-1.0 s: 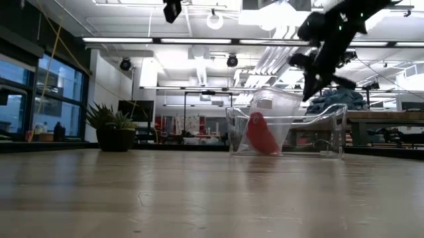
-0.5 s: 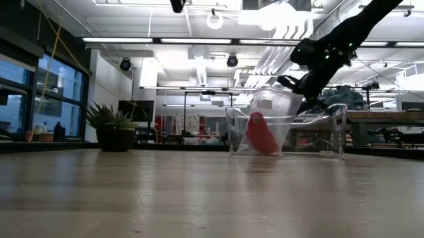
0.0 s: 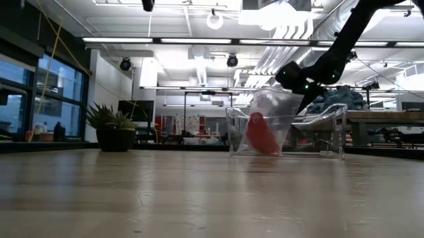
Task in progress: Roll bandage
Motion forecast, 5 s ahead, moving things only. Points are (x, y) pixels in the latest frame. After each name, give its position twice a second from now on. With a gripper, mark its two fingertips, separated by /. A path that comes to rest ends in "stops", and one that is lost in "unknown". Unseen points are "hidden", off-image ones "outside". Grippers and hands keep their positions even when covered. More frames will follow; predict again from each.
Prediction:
clear plastic bin: (286, 132) (289, 130) (294, 128) stops
robot's left gripper: outside outside outside (152, 7)/(152, 7) (136, 52)/(136, 52) (136, 63)/(136, 63) (133, 70)/(133, 70) stops
robot's right gripper: (260, 134)/(260, 134) (239, 135)/(239, 135) (229, 118)/(229, 118) (248, 39)/(248, 39) outside outside outside outside (335, 44)/(335, 44) (330, 80)/(330, 80) (330, 87)/(330, 87)

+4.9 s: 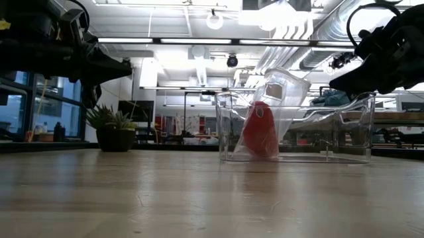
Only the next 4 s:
robot's left gripper: (133, 72)/(133, 72) (133, 72)/(133, 72) (118, 54)/(118, 54) (110, 59)/(110, 59) stops

